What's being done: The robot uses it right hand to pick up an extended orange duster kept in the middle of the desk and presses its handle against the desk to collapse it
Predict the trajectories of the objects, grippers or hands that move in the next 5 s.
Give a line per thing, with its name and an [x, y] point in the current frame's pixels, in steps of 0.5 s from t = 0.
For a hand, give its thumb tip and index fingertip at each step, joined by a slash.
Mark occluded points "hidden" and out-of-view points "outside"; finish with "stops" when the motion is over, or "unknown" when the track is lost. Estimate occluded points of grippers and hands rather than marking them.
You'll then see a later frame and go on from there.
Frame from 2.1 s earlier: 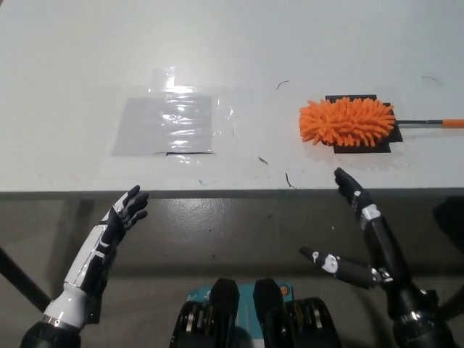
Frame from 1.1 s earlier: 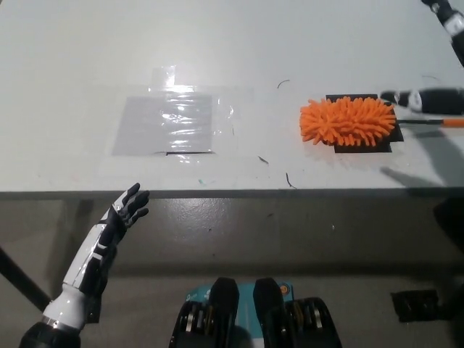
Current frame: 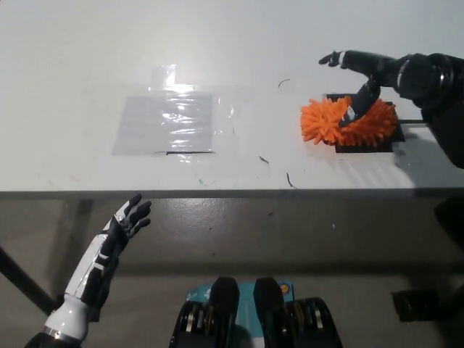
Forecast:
orange duster: [373, 123] [373, 123] [373, 123] [368, 118] [370, 94] [377, 67] hidden [389, 5] [360, 17] [364, 32] [355, 45]
left hand: [115, 216]/[139, 195] [115, 217]/[139, 196] [114, 217]/[139, 196] [114, 217]/[139, 196] [114, 218]/[139, 197] [114, 220]/[139, 199] [113, 226]/[138, 205] stops
right hand: [341, 124]/[320, 62] [355, 153]/[329, 97] [350, 148]/[330, 98] [340, 131]/[329, 88] [343, 100]/[334, 53] [351, 69]/[342, 16] outside outside outside outside [338, 13]/[372, 9]

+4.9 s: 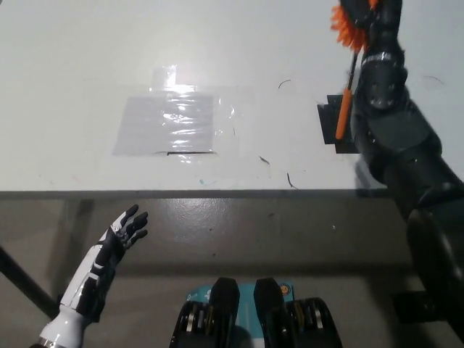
orange duster: [357, 42] [352, 54] [364, 51] [384, 27] [362, 24] [299, 80] [282, 97] stops
left hand: [111, 227]/[136, 206] [110, 226]/[136, 205] [108, 226]/[135, 205] [106, 227]/[132, 205] [106, 227]/[132, 205] [106, 227]/[133, 206] [107, 228]/[133, 206] [109, 231]/[134, 209] [111, 233]/[136, 211] [112, 230]/[138, 208] [115, 197]/[141, 176]
right hand: [342, 0]/[377, 0] [330, 42]/[357, 28] [342, 44]/[364, 27] [359, 36]/[388, 20] outside [327, 93]/[331, 34] [318, 83]/[323, 27] [313, 111]/[321, 49] [321, 189]/[331, 121] [321, 257]/[331, 175] [319, 257]/[357, 159]

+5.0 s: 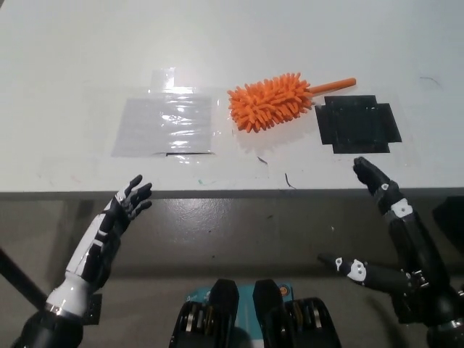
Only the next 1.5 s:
right hand: [319, 257]/[357, 159] [333, 251]/[378, 173] [329, 246]/[374, 167] [323, 242]/[366, 161]

